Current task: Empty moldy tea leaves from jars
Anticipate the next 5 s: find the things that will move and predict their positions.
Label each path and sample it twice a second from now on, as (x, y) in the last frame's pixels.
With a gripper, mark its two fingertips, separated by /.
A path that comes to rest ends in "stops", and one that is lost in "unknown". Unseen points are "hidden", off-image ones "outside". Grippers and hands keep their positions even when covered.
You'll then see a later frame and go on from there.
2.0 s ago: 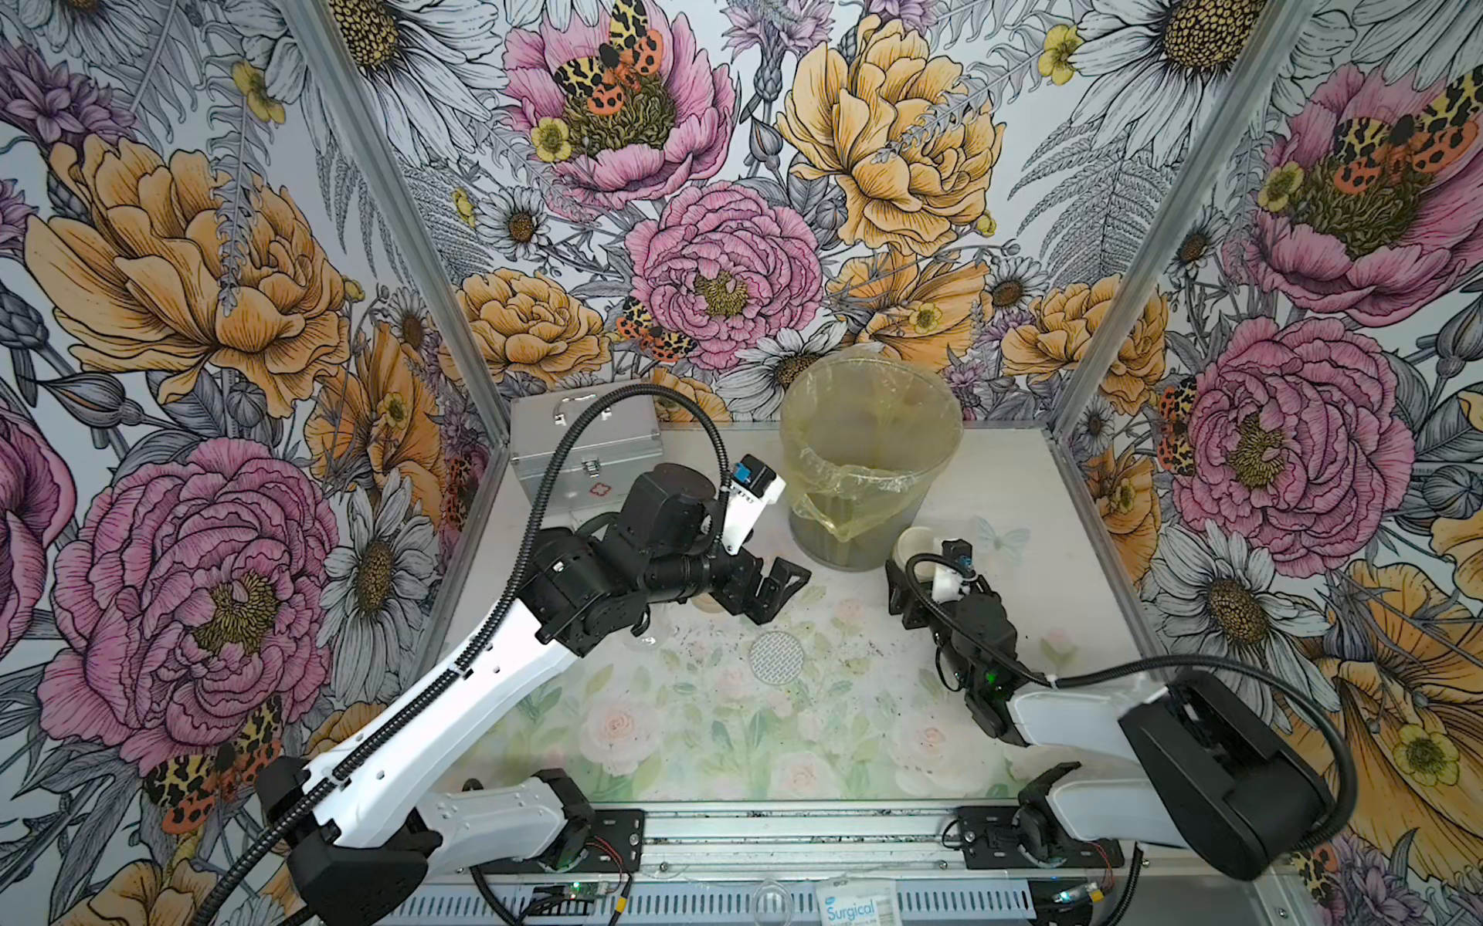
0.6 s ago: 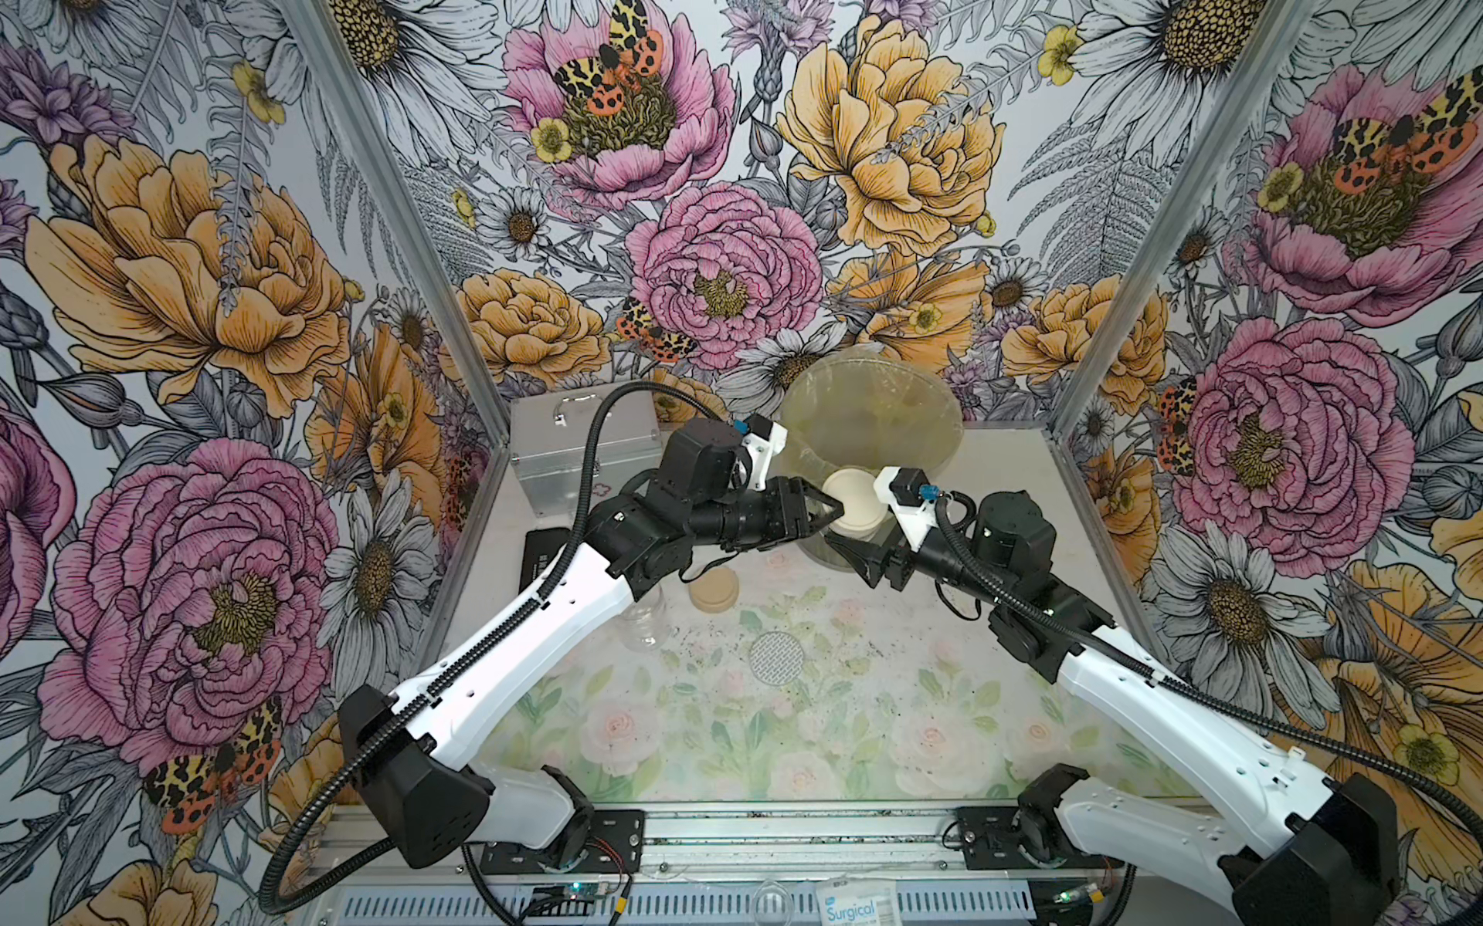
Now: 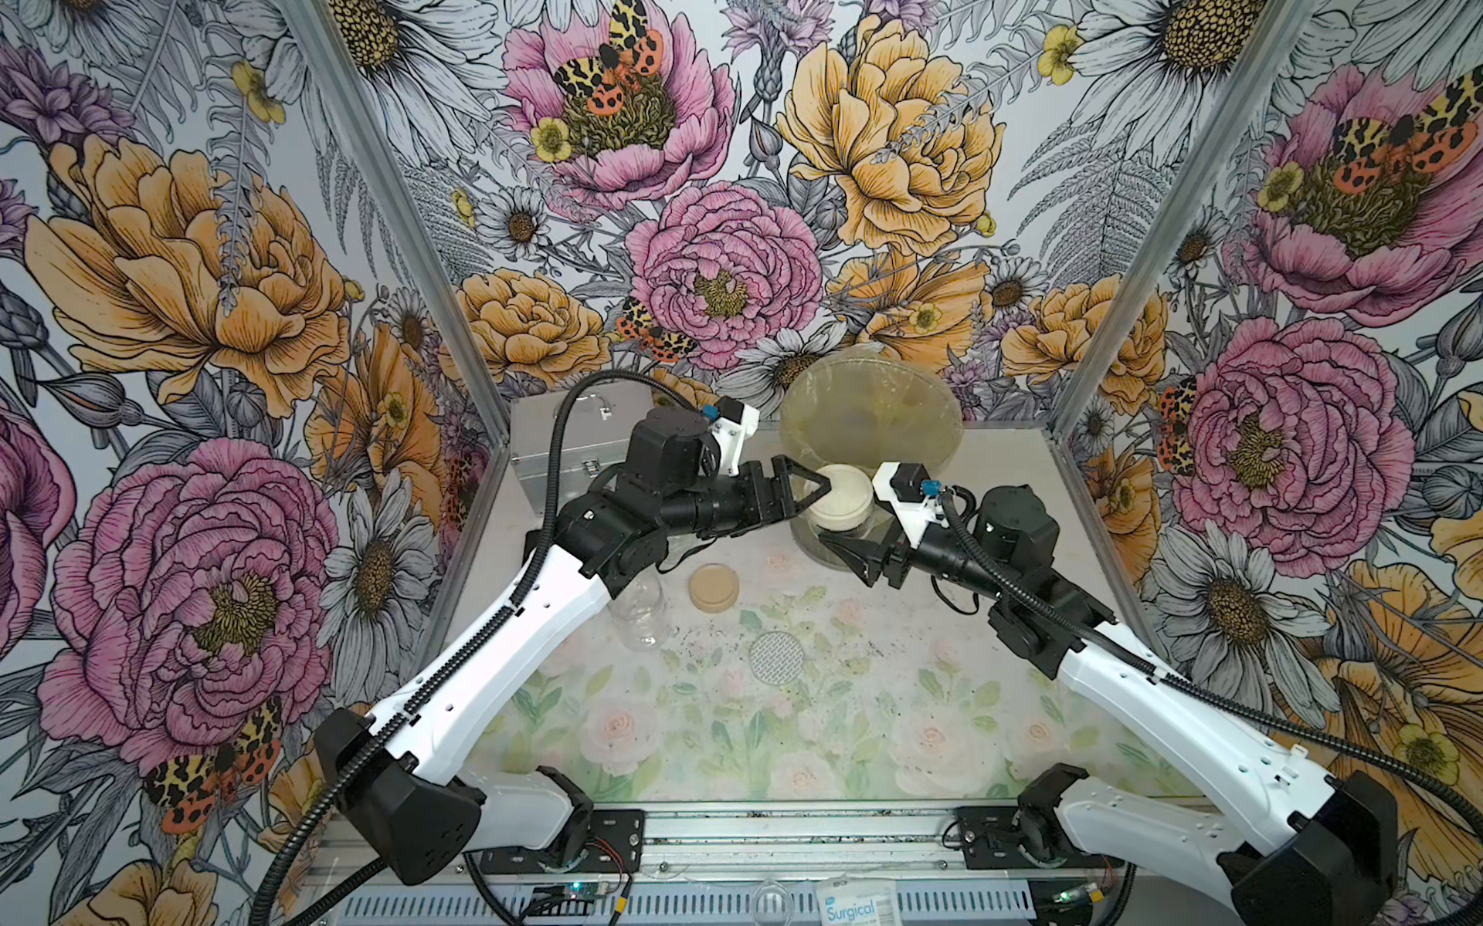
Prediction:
cream jar lid: (843, 493) (836, 494) (832, 497) (832, 494) (833, 493) (834, 494) (826, 490) (815, 481) (811, 468) stops
robot's left gripper: (787, 502)/(829, 487) (809, 490)/(866, 524) (791, 485)/(849, 518) (784, 489)/(839, 500) (806, 499)/(862, 517) (815, 497)/(858, 511) (808, 497)/(854, 506) (794, 477)/(837, 476) (798, 467)/(837, 456) (798, 471)/(837, 459) (782, 463)/(830, 452)
robot's right gripper: (821, 534)/(850, 488) (818, 541)/(845, 495) (818, 542)/(844, 495) (817, 540)/(842, 492) (817, 538)/(842, 490) (817, 542)/(842, 494) (815, 540)/(844, 488) (818, 529)/(854, 468) (802, 511)/(829, 461) stops

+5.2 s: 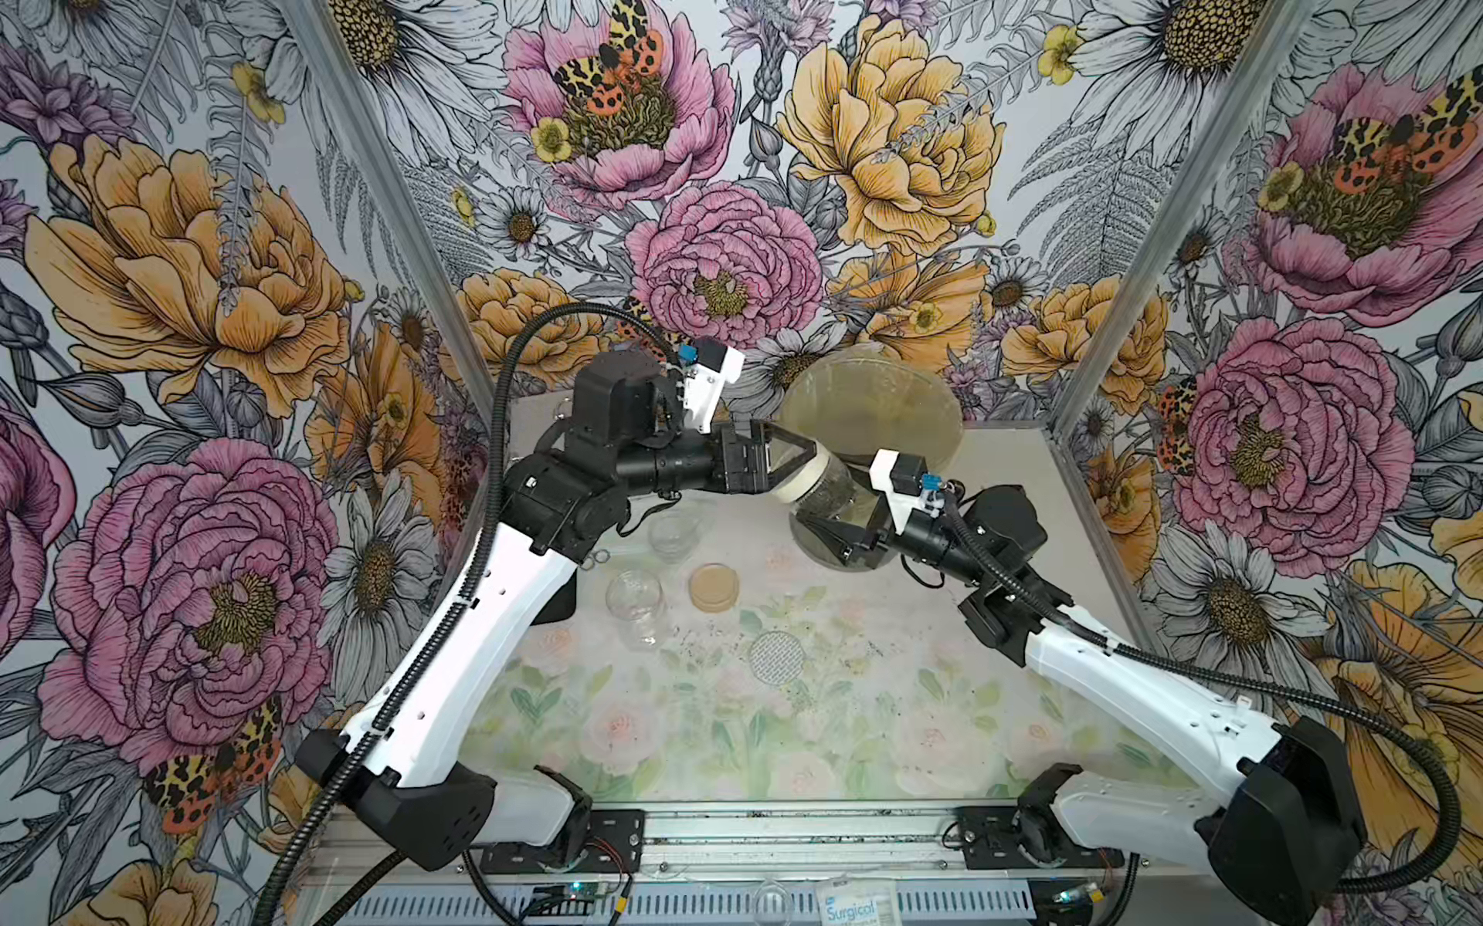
glass jar of tea leaves: (827, 498) (827, 498) (832, 498) (832, 498) (831, 497) (824, 497) (824, 491) (840, 470) (850, 458) (874, 451) (880, 465)
cream jar lid: (799, 472) (797, 472) (802, 472) (802, 472) (801, 473) (793, 478) (795, 472) (814, 443) (830, 428) (855, 424) (861, 441)
robot's left gripper: (768, 450)/(815, 451) (760, 454)/(803, 458) (784, 471)/(821, 471) (786, 473)/(822, 470) (788, 469)/(822, 463) (778, 481)/(817, 453) (769, 501)/(804, 456) (791, 471)/(834, 418) (791, 419)/(845, 372) (758, 366)/(825, 391) (820, 427)/(851, 488)
robot's right gripper: (800, 510)/(826, 460) (800, 510)/(826, 460) (800, 510)/(825, 458) (800, 510)/(824, 458) (799, 508)/(824, 455) (796, 508)/(827, 454) (791, 518)/(822, 464) (806, 492)/(845, 442) (821, 470)/(866, 425) (846, 467)/(890, 419) (855, 497)/(889, 439)

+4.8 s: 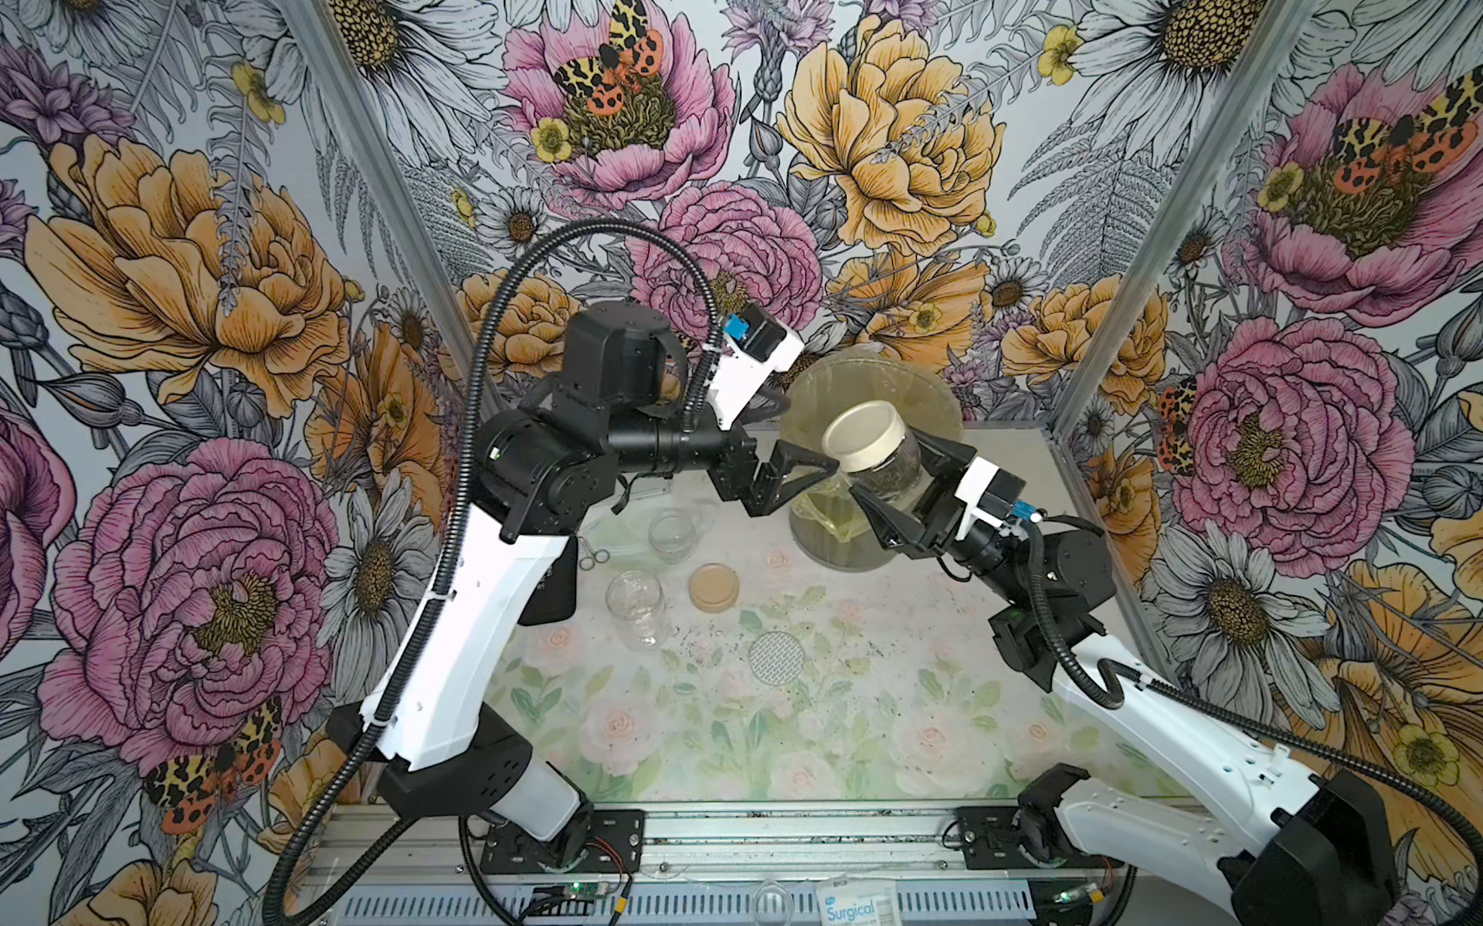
glass jar of tea leaves: (883, 461) (877, 471) (878, 470) (875, 472) (876, 468) (860, 444) (861, 426) (837, 411) (839, 416) stops
cream jar lid: (864, 435) (856, 450) (857, 447) (854, 452) (860, 447) (848, 414) (850, 399) (828, 383) (829, 389) (826, 399) (822, 402)
robot's left gripper: (790, 406)/(834, 465) (833, 433)/(856, 491) (841, 442)/(866, 488) (849, 434)/(872, 476) (854, 426)/(882, 461) (825, 403)/(875, 390) (832, 397)/(887, 383) (799, 379)/(855, 367) (803, 387)/(862, 381) stops
robot's right gripper: (856, 482)/(896, 429) (852, 504)/(883, 444) (855, 501)/(884, 439) (848, 506)/(875, 444) (848, 498)/(878, 438) (826, 460)/(871, 413) (830, 456)/(862, 426) (833, 476)/(887, 417) (809, 452)/(856, 390) (803, 449)/(844, 392) (803, 443)/(840, 392)

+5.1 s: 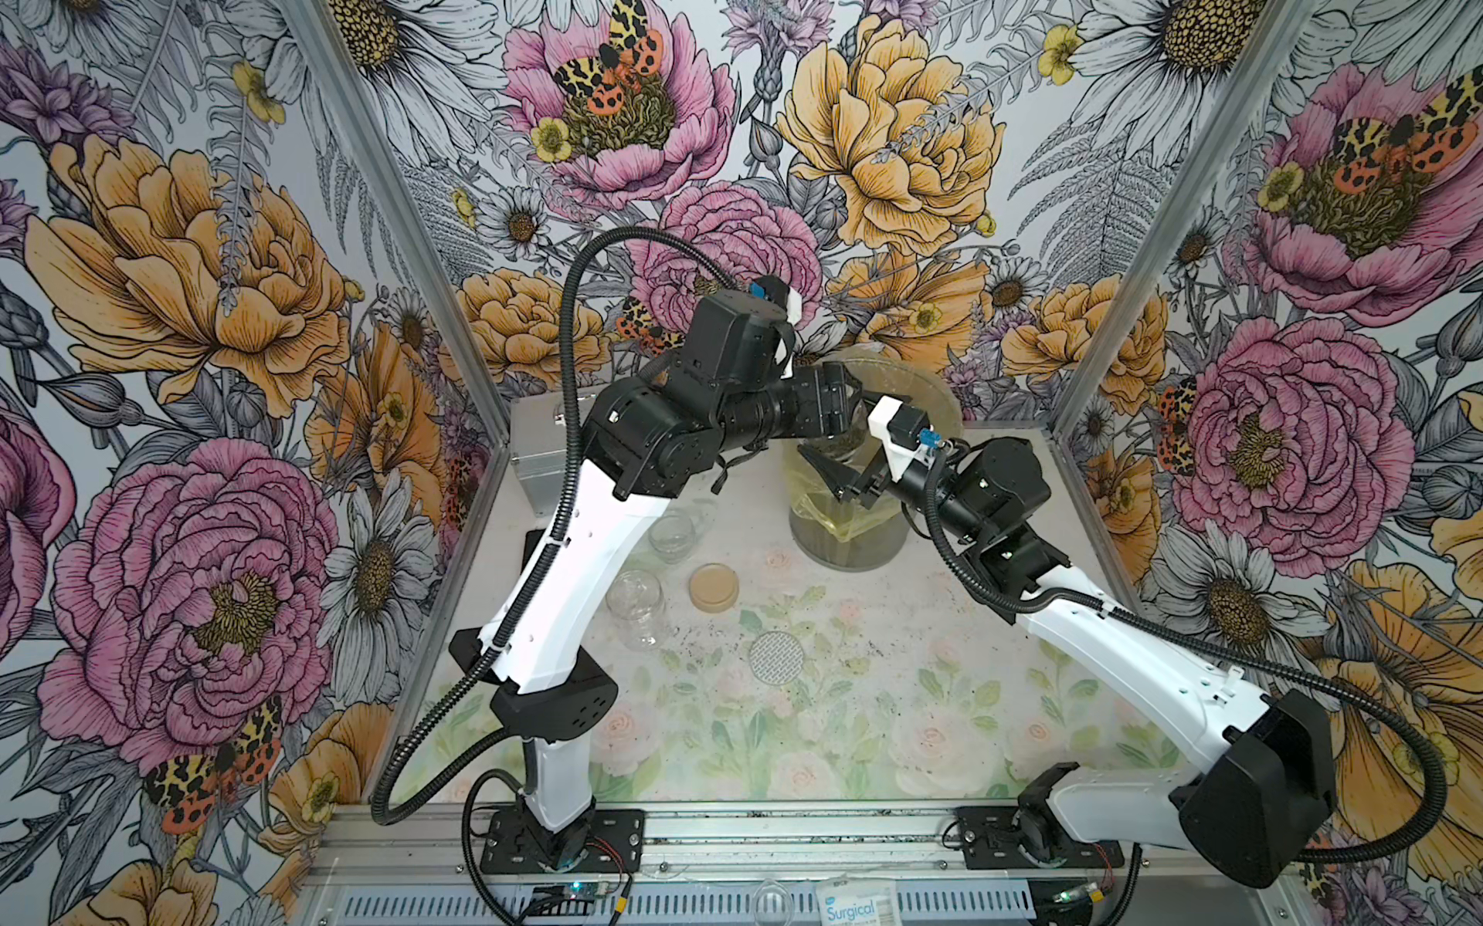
glass jar of tea leaves: (832, 426) (811, 448) (813, 455) (828, 461) (846, 473) (848, 475) (851, 470) (850, 471) (868, 469) (932, 436) (936, 448)
cream jar lid: (820, 403) (795, 423) (799, 428) (817, 434) (836, 451) (839, 452) (842, 446) (846, 438) hidden hidden hidden
robot's left gripper: (798, 395)/(858, 390) (769, 419)/(823, 397) (755, 396)/(808, 351) (749, 374)/(820, 405) (815, 416)/(854, 468) (826, 433)/(859, 481) (833, 434)/(864, 474) (813, 404)/(865, 413) (737, 383)/(798, 382) (712, 505)/(768, 516) (690, 634)/(742, 643)
robot's right gripper: (800, 444)/(838, 393) (780, 444)/(820, 397) (781, 455)/(822, 410) (819, 458)/(853, 411) (819, 496)/(841, 442) (819, 495)/(840, 440) (819, 495)/(839, 441) (815, 483)/(849, 434) (823, 482)/(862, 437) (894, 449)/(948, 414) (911, 460)/(967, 429)

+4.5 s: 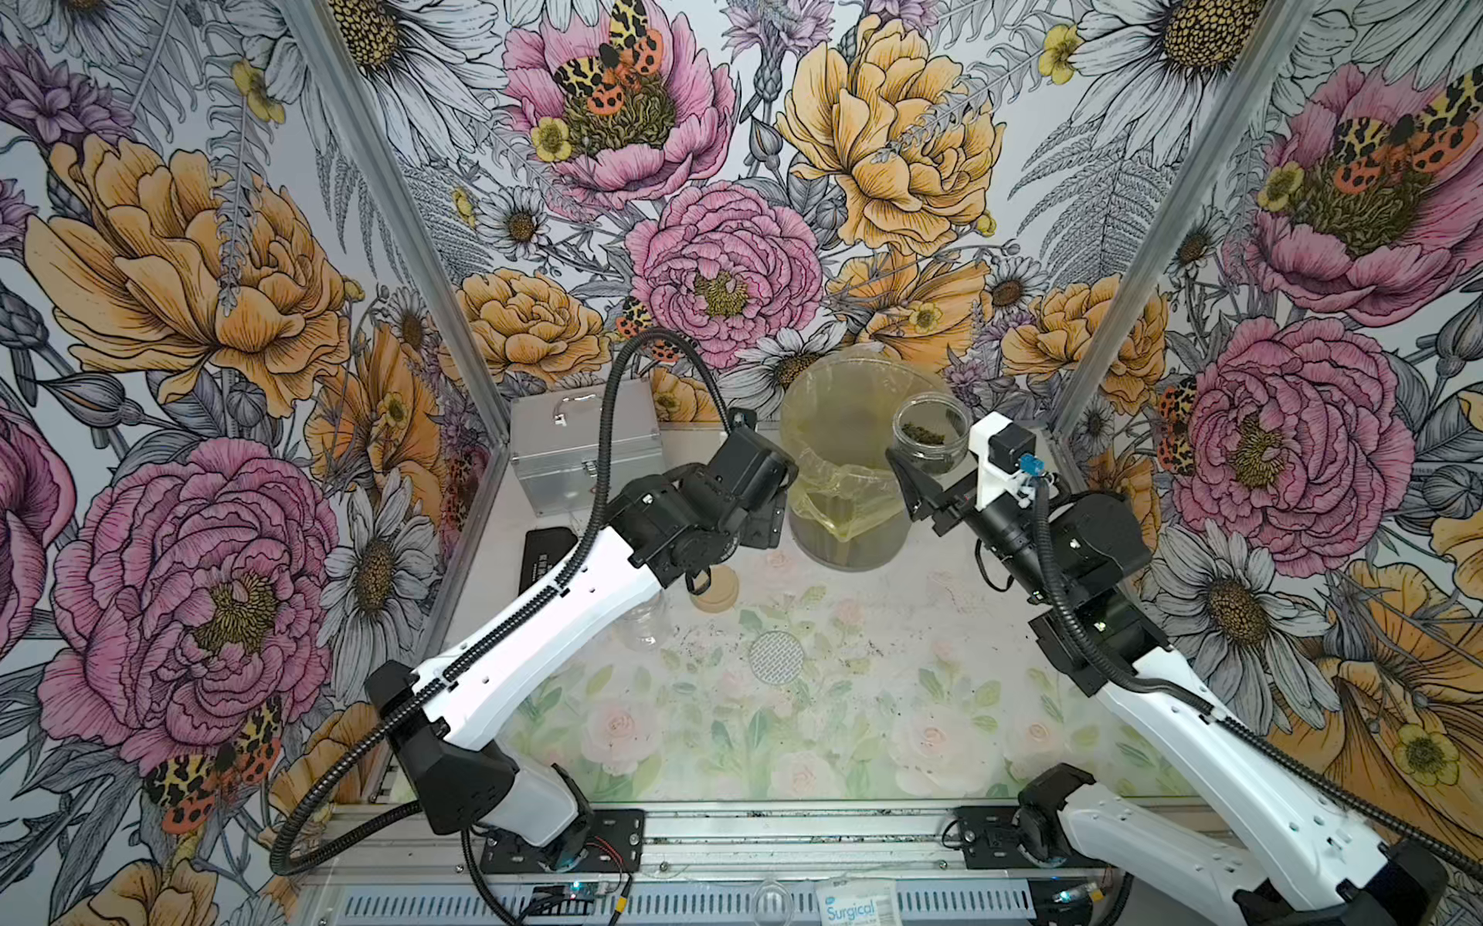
glass jar of tea leaves: (931, 435) (936, 447) (935, 456) (926, 454) (915, 458) (862, 505) (850, 514) (847, 508) stops
robot's left gripper: (712, 495)/(769, 505) (695, 627)/(747, 636) (671, 682)/(720, 683) (674, 675)/(733, 676) (672, 597)/(725, 583) (754, 476)/(792, 458) (809, 510)/(834, 501) (810, 509)/(812, 508) (808, 503)/(830, 493) (819, 507)/(825, 504) (822, 504)/(828, 502)
robot's right gripper: (889, 449)/(943, 413) (912, 459)/(968, 428) (897, 465)/(950, 434) (889, 464)/(940, 432) (877, 470)/(926, 435) (833, 520)/(864, 474) (822, 539)/(847, 488) (817, 540)/(840, 487) (817, 524)/(842, 469) stops

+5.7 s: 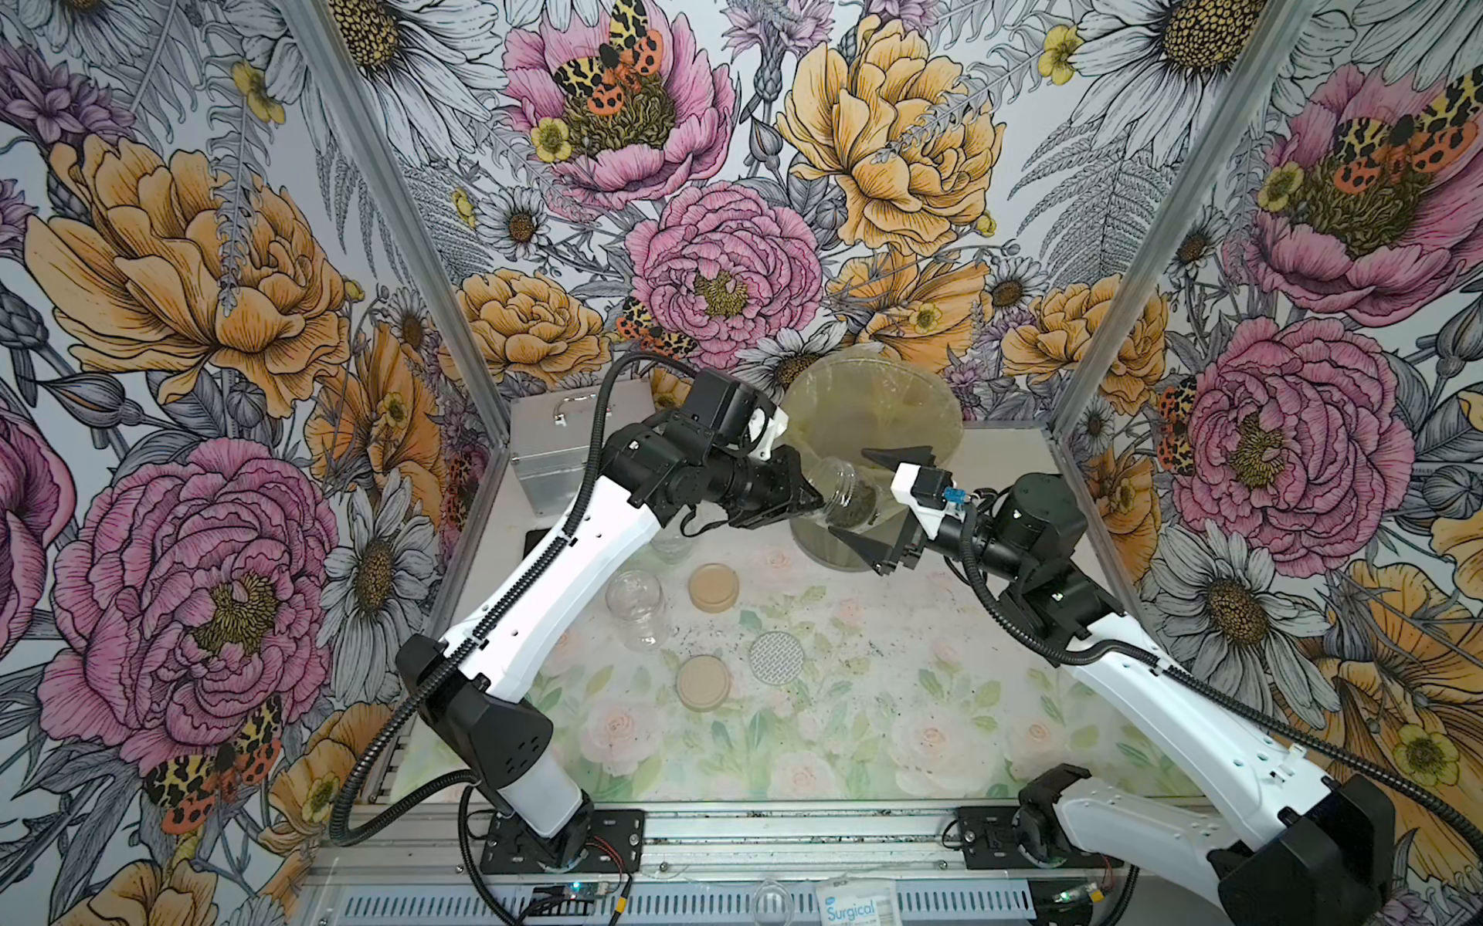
glass jar of tea leaves: (843, 491) (846, 488) (845, 490) (846, 492) (848, 488) (878, 419) (893, 401) (891, 410) (886, 421) (880, 431) (875, 439)
robot's left gripper: (817, 505)/(822, 503) (818, 499)/(823, 497) (817, 502)/(822, 499) (817, 505)/(822, 503) (788, 492)/(836, 475) (680, 409)/(749, 402) (658, 450)/(731, 450) (656, 457)/(728, 457) stops
robot's right gripper: (829, 526)/(860, 455) (836, 528)/(863, 460) (831, 526)/(851, 465) (824, 525)/(841, 470) (823, 519)/(842, 464) (857, 426)/(890, 392) (863, 395)/(902, 398) (862, 415)/(895, 441) (857, 408)/(886, 442) (860, 400)/(875, 446) (862, 426)/(867, 474)

